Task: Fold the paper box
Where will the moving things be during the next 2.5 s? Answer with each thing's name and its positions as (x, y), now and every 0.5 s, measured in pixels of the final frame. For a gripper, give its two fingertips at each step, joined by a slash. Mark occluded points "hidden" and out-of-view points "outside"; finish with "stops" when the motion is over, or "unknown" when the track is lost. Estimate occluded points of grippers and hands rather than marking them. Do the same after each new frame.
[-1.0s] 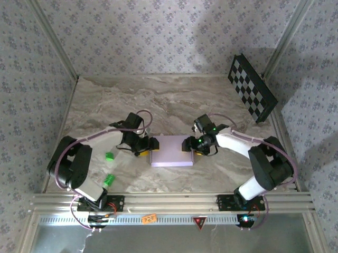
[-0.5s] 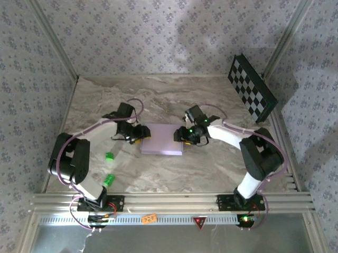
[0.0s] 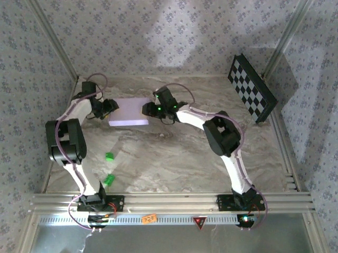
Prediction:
lavender paper box: (129, 112) (115, 102) stops
robot's left gripper: (110, 114)/(117, 109) (96, 105)/(103, 99) (93, 106)/(102, 98) (91, 111)/(106, 102) (99, 124)/(116, 122) (95, 122)/(113, 120)
robot's right gripper: (143, 111)/(149, 113) (128, 101)/(134, 103) (127, 107)/(138, 108) (153, 104)/(170, 101) (205, 122)/(223, 118) (225, 124)/(243, 124)

